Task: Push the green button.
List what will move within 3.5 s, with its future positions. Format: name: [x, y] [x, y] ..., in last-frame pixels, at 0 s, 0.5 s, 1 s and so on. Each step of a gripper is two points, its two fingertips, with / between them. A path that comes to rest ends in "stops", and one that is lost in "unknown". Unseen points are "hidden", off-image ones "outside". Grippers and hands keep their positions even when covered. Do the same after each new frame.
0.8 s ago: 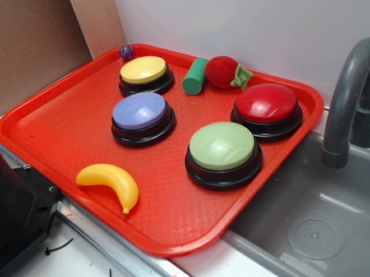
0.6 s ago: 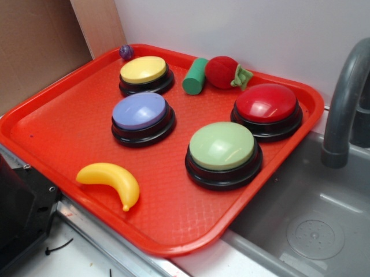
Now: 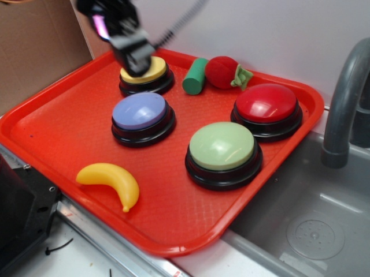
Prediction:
robot's right gripper: [126, 49]/[146, 77] [218, 120]/[213, 166] [207, 127]/[207, 165] [201, 129]/[203, 161] [207, 130]/[209, 164] [194, 82]/[198, 117] [180, 64]/[184, 98] [164, 44]/[170, 77]

